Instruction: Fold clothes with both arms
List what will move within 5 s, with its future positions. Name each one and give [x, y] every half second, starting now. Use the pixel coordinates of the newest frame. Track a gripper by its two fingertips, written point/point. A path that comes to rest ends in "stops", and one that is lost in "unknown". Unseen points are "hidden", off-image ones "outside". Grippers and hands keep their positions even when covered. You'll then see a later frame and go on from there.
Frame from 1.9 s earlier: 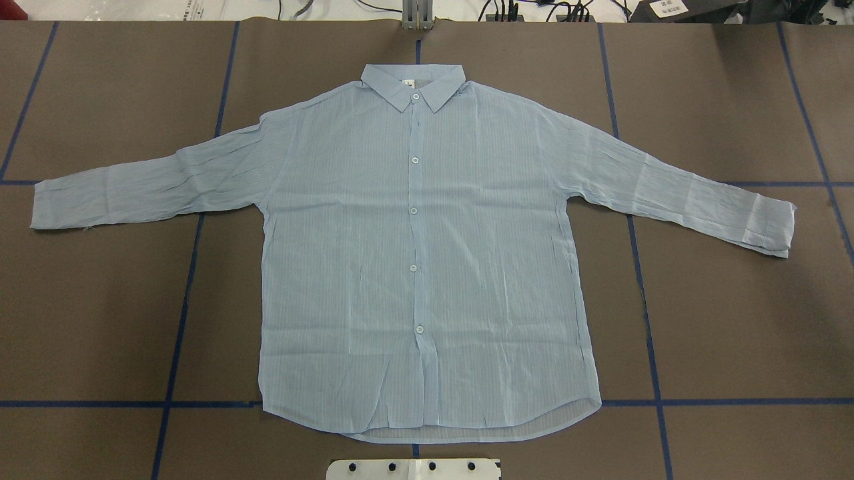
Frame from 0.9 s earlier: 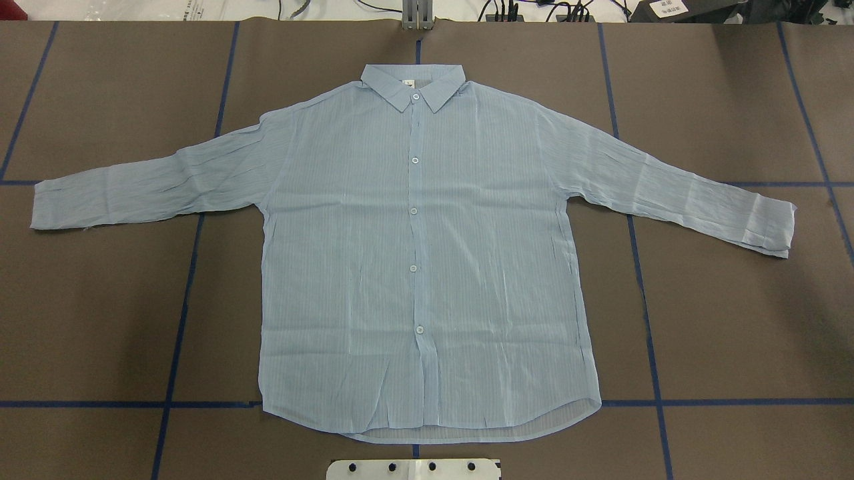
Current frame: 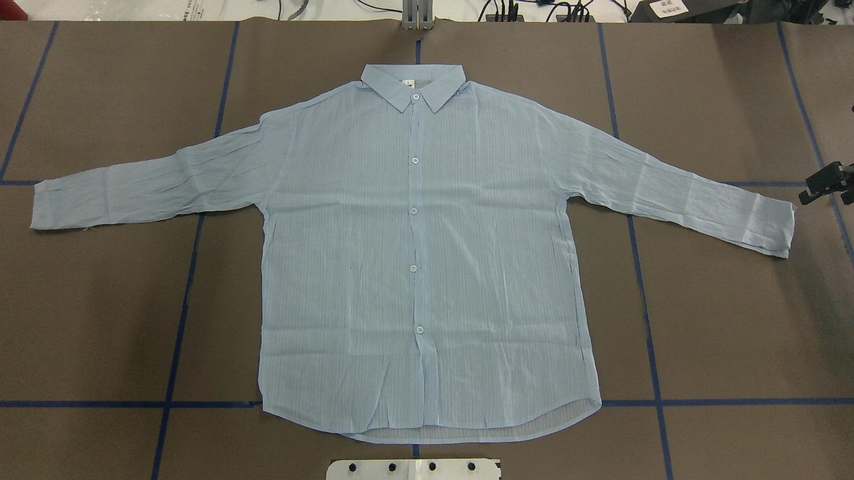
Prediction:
light blue shirt: [418, 251] [418, 251] [418, 251] [418, 251] [418, 251] [413, 251] [401, 252] [389, 254] stops
robot's left gripper: outside outside outside outside outside outside outside outside outside outside outside/[9, 149]
robot's right gripper: [803, 200]/[844, 200] [784, 205]/[817, 208] [771, 207]/[804, 210] [767, 210]/[796, 213] [774, 207]/[775, 207] [737, 179]/[737, 179] [610, 166]/[611, 166] [455, 156]/[456, 156] [375, 149]/[375, 150] [345, 154]/[348, 156] [311, 129]/[343, 156]

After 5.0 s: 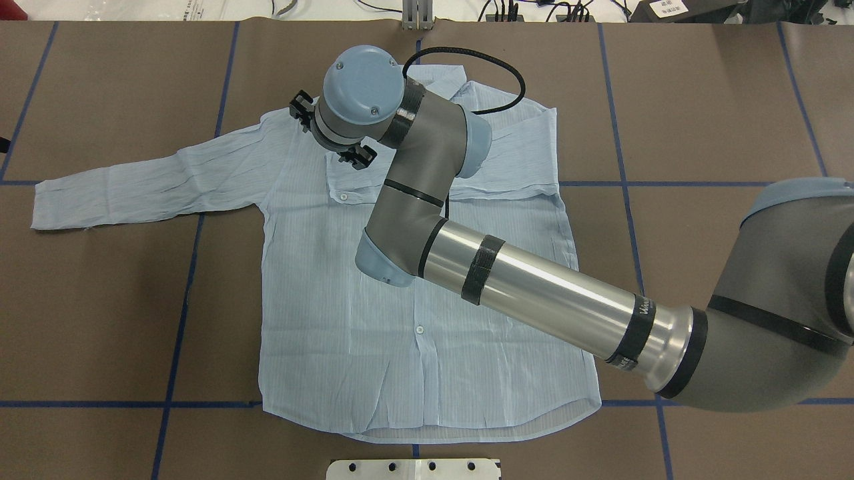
light blue shirt: [384, 256] [384, 256] [384, 256] [384, 256] [384, 256] [385, 256] [395, 257] [414, 259] [424, 264] stops
robot's left gripper: outside/[7, 149] [19, 163]/[61, 166] [21, 179]/[61, 181] [28, 189]/[64, 191] [32, 193]/[64, 195] [52, 191]/[58, 191] [122, 149]/[123, 149] [324, 154]/[325, 154] [476, 161]/[477, 160] [506, 169]/[519, 160] [462, 185]/[510, 152]
robot's right gripper: [311, 130]/[343, 156] [345, 133]/[385, 168] [358, 138]/[397, 172] [361, 140]/[401, 174] [363, 141]/[403, 174] [368, 143]/[408, 177] [423, 146]/[463, 179] [530, 144]/[571, 169] [604, 145]/[648, 164] [623, 148]/[667, 167] [569, 191]/[612, 214]

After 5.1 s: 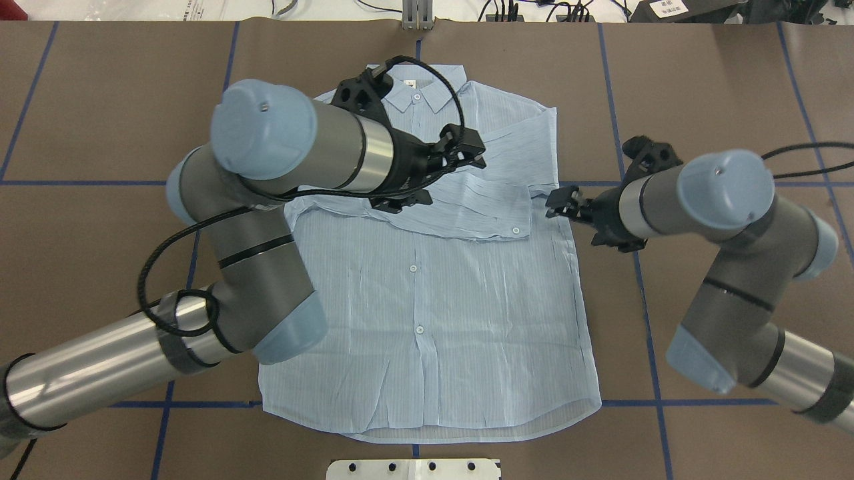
robot's left gripper: [435, 193]/[483, 161] [382, 189]/[429, 159] [374, 182]/[420, 152] [372, 180]/[418, 150] [371, 177]/[416, 147] [371, 178]/[416, 148] [320, 271]/[365, 248] [269, 365]/[316, 346] [265, 406]/[309, 387] [262, 412]/[303, 394] [266, 409]/[295, 396]
robot's right gripper: [551, 214]/[593, 238] [534, 315]/[577, 343] [556, 364]/[600, 395] [575, 381]/[614, 408] [577, 386]/[608, 407] [588, 396]/[588, 396] [584, 391]/[584, 391] stops

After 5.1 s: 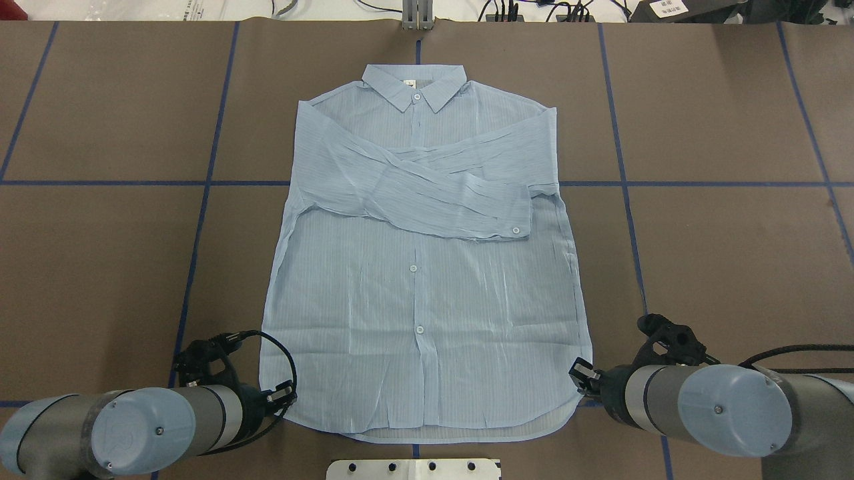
light blue shirt: [427, 265] [427, 265] [429, 267] [432, 269] [428, 218] [423, 183] [423, 173] stops
robot's left gripper: [270, 407]/[291, 397] [281, 399]/[283, 398] [288, 398]/[288, 397] [287, 385]/[288, 385] [299, 248]/[299, 248] [281, 154]/[281, 154] [290, 107]/[290, 107] [291, 92]/[292, 92] [277, 87]/[300, 78] [255, 74]/[297, 59] [253, 74]/[295, 59]
robot's right gripper: [582, 387]/[583, 388] [582, 387]/[582, 387] [588, 385]/[588, 386] [612, 374]/[612, 375] [588, 255]/[589, 255] [584, 157]/[584, 158] [568, 116]/[569, 116] [561, 109]/[562, 109] [545, 97]/[569, 116] [545, 163]/[580, 195] [545, 201]/[578, 234]

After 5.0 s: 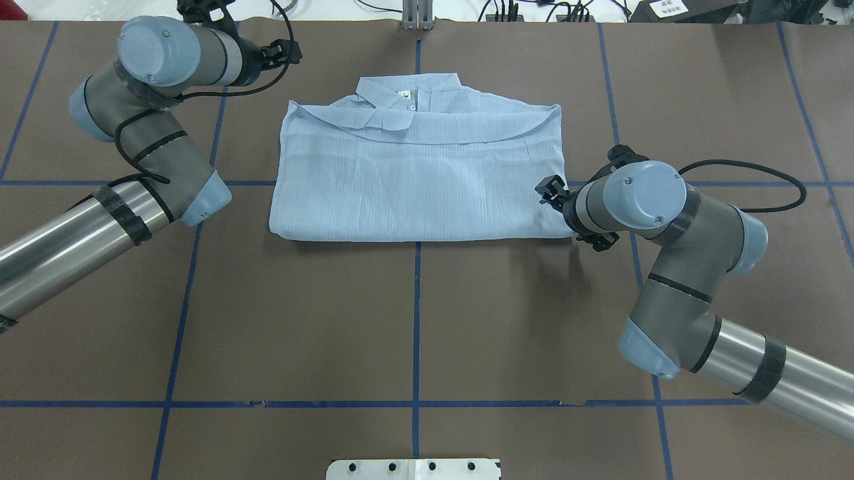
light blue shirt: [423, 167] [423, 167] [422, 167] [425, 178] [457, 239] [490, 299] [503, 324] stops
robot's left gripper: [253, 74]/[295, 59] [252, 74]/[294, 60] [252, 75]/[294, 61] [253, 75]/[295, 61] [257, 80]/[298, 66] [263, 97]/[305, 84] [274, 113]/[315, 101] [271, 149]/[311, 132] [294, 257]/[332, 233] [316, 303]/[352, 281] [339, 296]/[344, 292]
robot's right gripper: [545, 200]/[578, 233] [548, 207]/[579, 237] [560, 222]/[565, 226] [567, 233]/[567, 233] [571, 315]/[572, 315] [596, 435]/[597, 435] [598, 472]/outside [579, 403]/[639, 448] [550, 257]/[597, 299] [555, 238]/[601, 277] [555, 238]/[600, 276]

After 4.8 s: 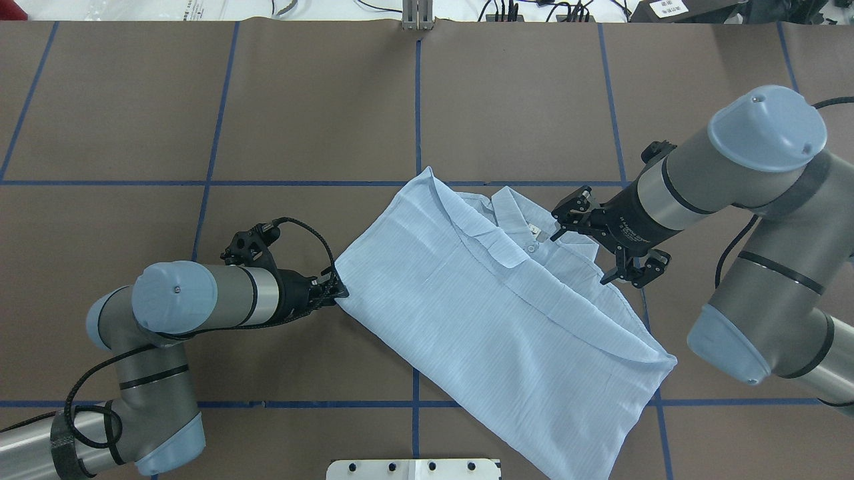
light blue shirt: [503, 324] [502, 319] [473, 282] [426, 238] [421, 233] stops
robot's left gripper: [334, 298]/[347, 290] [342, 284]/[343, 284] [334, 186]/[334, 186] [336, 102]/[336, 101] [319, 83]/[332, 78] [263, 96]/[304, 79] [245, 104]/[286, 87] [244, 104]/[285, 87] [239, 109]/[280, 92] stops
robot's right gripper: [555, 239]/[600, 278] [556, 235]/[600, 274] [558, 233]/[602, 271] [559, 228]/[602, 266] [556, 222]/[599, 259] [517, 234]/[561, 267] [489, 280]/[539, 300] [460, 322]/[513, 315] [463, 341]/[510, 320] [461, 345]/[507, 323] [485, 337]/[530, 315]

